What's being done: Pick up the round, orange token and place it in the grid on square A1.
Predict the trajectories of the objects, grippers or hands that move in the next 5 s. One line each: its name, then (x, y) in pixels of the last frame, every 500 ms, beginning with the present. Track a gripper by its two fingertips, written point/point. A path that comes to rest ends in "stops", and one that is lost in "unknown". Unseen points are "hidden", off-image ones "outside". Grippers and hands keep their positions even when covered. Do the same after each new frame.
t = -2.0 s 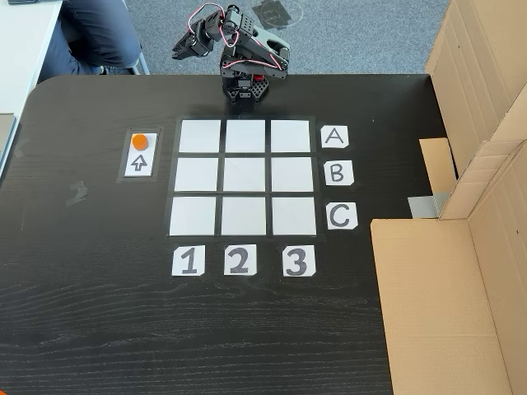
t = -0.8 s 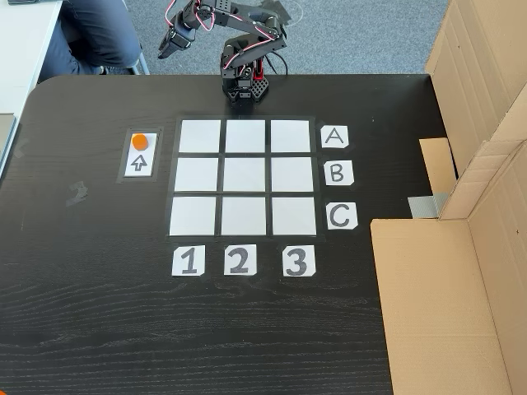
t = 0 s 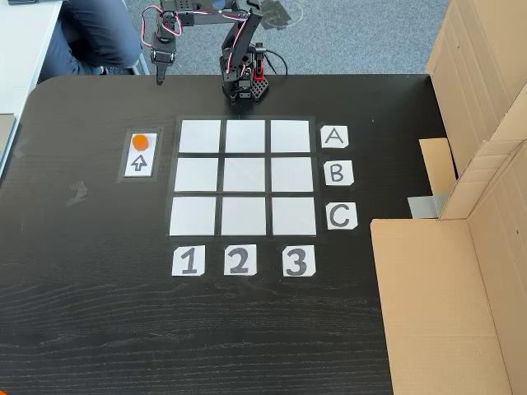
round orange token: (140, 142) (140, 142) (140, 142) (140, 142) (140, 142) (140, 142) (140, 142) (140, 142) (138, 139) (131, 130) (127, 112)
gripper: (160, 81)/(161, 73) (155, 101)/(155, 90) (146, 115)/(145, 101) (141, 128)/(141, 114) (139, 133)/(140, 119) (141, 139)/(141, 124) (141, 141)/(141, 126) (143, 143)/(143, 128) (143, 143)/(143, 133) (141, 142)/(141, 132) (128, 116)/(129, 107)

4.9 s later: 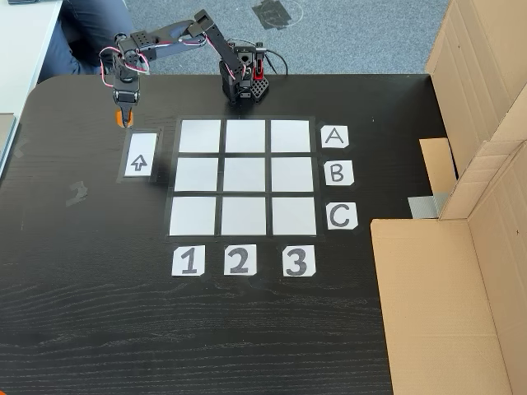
round orange token: (124, 118) (140, 91) (168, 94) (189, 104) (196, 117) (196, 125) (198, 129) stops
gripper: (128, 122)/(128, 113) (144, 90)/(143, 82) (177, 94)/(174, 86) (199, 107)/(195, 99) (199, 118)/(194, 110) (199, 127)/(194, 119) (201, 130)/(196, 122) (203, 131)/(197, 123) (202, 133)/(195, 124) (202, 133)/(191, 119) (187, 133)/(177, 116)

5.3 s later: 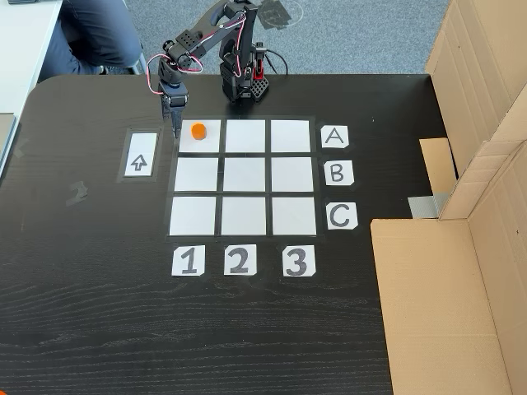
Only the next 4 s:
gripper: (171, 127)/(162, 111) (142, 81)/(140, 67) (155, 41)/(158, 31) (170, 51)/(171, 49) (177, 67)/(177, 67) (174, 70)/(174, 70) stops

